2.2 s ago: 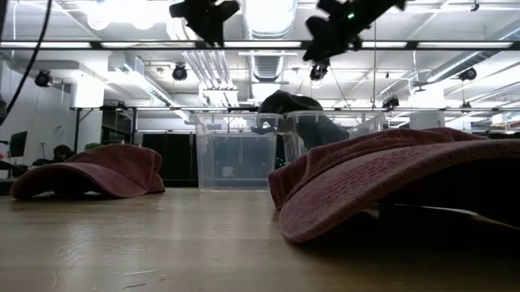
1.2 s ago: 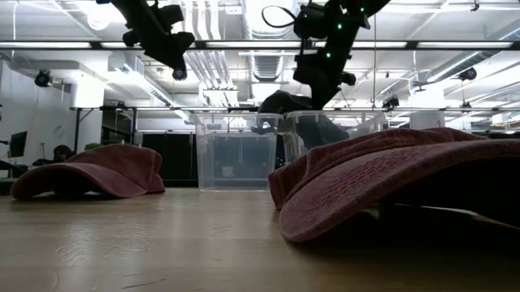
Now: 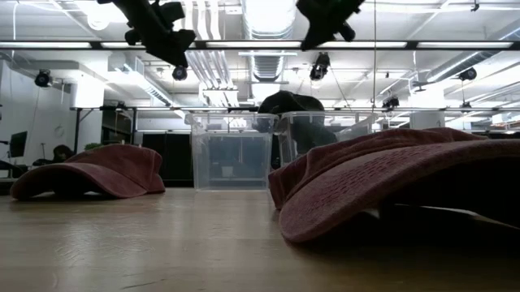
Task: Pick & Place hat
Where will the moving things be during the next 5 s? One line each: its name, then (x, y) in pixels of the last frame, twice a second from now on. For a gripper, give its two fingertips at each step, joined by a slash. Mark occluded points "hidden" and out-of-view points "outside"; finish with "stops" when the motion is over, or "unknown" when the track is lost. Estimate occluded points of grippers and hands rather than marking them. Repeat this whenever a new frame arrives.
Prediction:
dark green cap: (289, 112) (289, 112) (291, 113) (293, 114) (298, 111) (306, 108) (315, 106) (308, 114) (308, 118) (309, 121) (312, 131)
robot's left gripper: (178, 63)/(186, 65) (182, 66)/(189, 67) (181, 69)/(189, 71) (181, 69)/(189, 71) (181, 69)/(189, 71) (181, 69)/(189, 71) (183, 67)/(191, 68) (184, 67)/(192, 68) (187, 67)/(194, 68) stops
robot's right gripper: (301, 50)/(301, 50) (271, 70)/(271, 70) (263, 103)/(263, 103) (283, 102)/(283, 102) (300, 103)/(300, 103) (309, 93)/(309, 93) (320, 108)/(320, 108) (312, 119)/(312, 119) (310, 132)/(310, 132) (311, 138)/(311, 138) (317, 155)/(317, 155)

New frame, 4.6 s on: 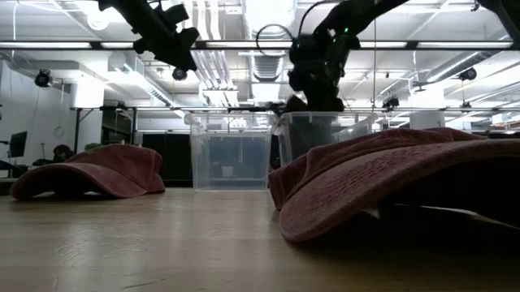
dark green cap: (309, 122) (313, 133) (316, 134) (316, 129) (315, 127) (315, 120) (315, 118) (331, 118) (336, 118) stops
robot's right gripper: (312, 143)/(312, 143) (316, 148)/(316, 148) (318, 137)/(318, 137) (314, 124)/(316, 126) (315, 118)/(318, 122) (315, 99)/(318, 105) (301, 84)/(305, 90) (298, 90)/(302, 96) (294, 89)/(298, 94) (294, 85)/(299, 90) (312, 24)/(315, 36)

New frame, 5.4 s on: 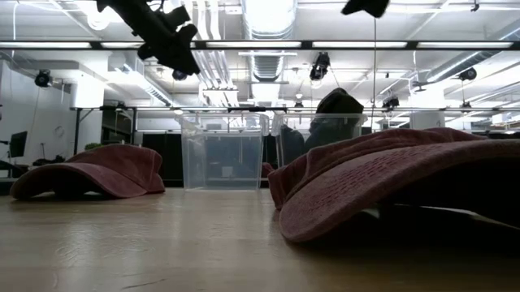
robot's left gripper: (192, 72)/(198, 71) (198, 68)/(204, 66) (207, 23)/(213, 19) (205, 16)/(210, 9) (201, 23)/(206, 17) (198, 33)/(203, 27) (196, 35)/(202, 29) stops
robot's right gripper: outside/(343, 14) (412, 9)/(404, 41) (506, 19)/(482, 58) outside/(504, 77) outside/(508, 92) (518, 50)/(496, 95) outside outside/(515, 164) outside outside (508, 182)/(506, 183)

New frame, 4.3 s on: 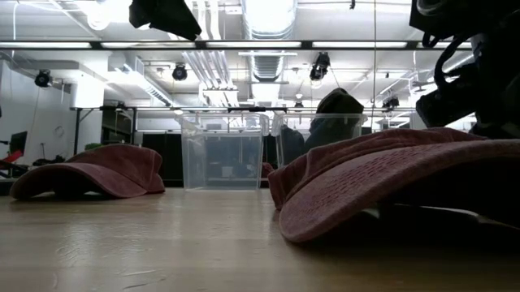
faded red cap: hidden hidden (491, 149) (445, 88) (362, 49) (294, 29) (270, 20) (258, 15) (249, 22) (249, 24) (249, 27)
robot's left gripper: (195, 36)/(201, 31) (195, 36)/(200, 31) (195, 36)/(200, 31) (203, 26)/(209, 19) (210, 28)/(216, 21) (211, 25)/(216, 17) outside outside outside outside outside
robot's right gripper: outside outside (482, 138)/(482, 138) (423, 64)/(423, 64) (348, 10)/(348, 10) outside outside outside outside stops

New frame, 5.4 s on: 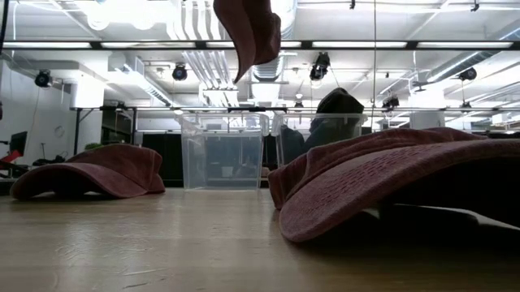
faded red cap: (249, 29) (241, 40) (235, 73) (229, 105) (226, 125) (227, 125) (228, 126) (232, 149) (232, 161) stops
robot's left gripper: outside (237, 1)/(237, 1) (239, 42)/(239, 42) (234, 87)/(235, 87) (230, 96)/(231, 96) (221, 94)/(223, 94) (227, 95)/(229, 95) (226, 97)/(230, 97) (219, 91)/(229, 92) (195, 42)/(204, 38) (139, 93)/(148, 94)
robot's right gripper: outside outside outside/(297, 1) (303, 2)/(306, 6) outside/(305, 4) outside/(305, 1) outside outside outside outside/(311, 2) outside

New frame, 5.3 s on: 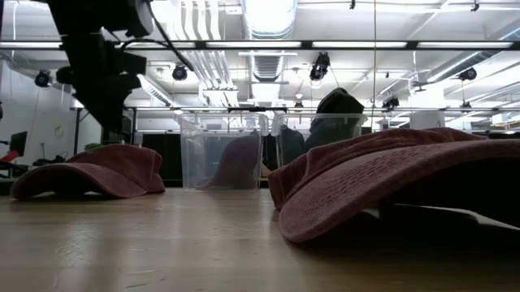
faded red cap: (92, 173) (92, 173) (92, 174) (92, 179) (98, 175) (95, 139) (118, 75) (185, 25) (226, 41) (241, 89) (236, 104)
robot's left gripper: (110, 127)/(119, 130) (116, 134)/(125, 134) (102, 149)/(113, 151) (97, 185)/(110, 184) (108, 180)/(108, 180) (109, 129)/(109, 129) (111, 59)/(111, 59) outside (233, 23)/(233, 23) (239, 79)/(239, 79) (237, 92)/(237, 92)
robot's right gripper: outside outside outside outside outside outside outside (321, 4)/(320, 9) outside outside outside

